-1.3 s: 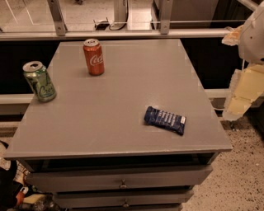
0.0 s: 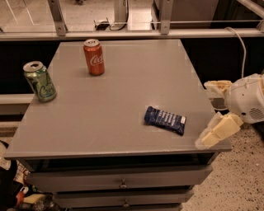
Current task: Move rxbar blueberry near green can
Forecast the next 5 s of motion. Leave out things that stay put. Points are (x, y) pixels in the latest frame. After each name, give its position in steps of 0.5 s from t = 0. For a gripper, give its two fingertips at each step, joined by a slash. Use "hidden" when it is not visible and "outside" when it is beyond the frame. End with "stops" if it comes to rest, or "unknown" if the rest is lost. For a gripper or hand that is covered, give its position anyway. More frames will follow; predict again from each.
dark blue rxbar blueberry: (165, 120) (165, 120) (165, 120) (165, 120) (165, 120) (165, 120) (165, 120) (165, 120) (165, 125) (164, 126) (160, 117)
white robot gripper with yellow fingers: (205, 84)/(198, 146) (199, 84)/(187, 142) (191, 83)/(177, 138) (186, 87)/(170, 140) (183, 90)/(166, 143) (179, 95)/(164, 144) (172, 102)/(161, 143) (166, 107)/(158, 141) (163, 112)/(157, 138) (160, 114)/(155, 132) (156, 105)/(151, 122)

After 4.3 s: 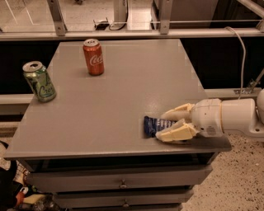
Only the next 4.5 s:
dark blue rxbar blueberry: (165, 129) (161, 120) (153, 108) (136, 99) (113, 94) (91, 93) (74, 97) (57, 101) (51, 103) (50, 101)
white robot gripper with yellow fingers: (161, 117)/(157, 135) (157, 108)/(152, 125) (148, 96)/(144, 114) (130, 87)/(126, 105) (107, 81)/(104, 100) (85, 81)/(82, 100) (67, 85)/(66, 104) (50, 90)/(50, 109) (44, 92)/(44, 111) (42, 90)/(43, 109)

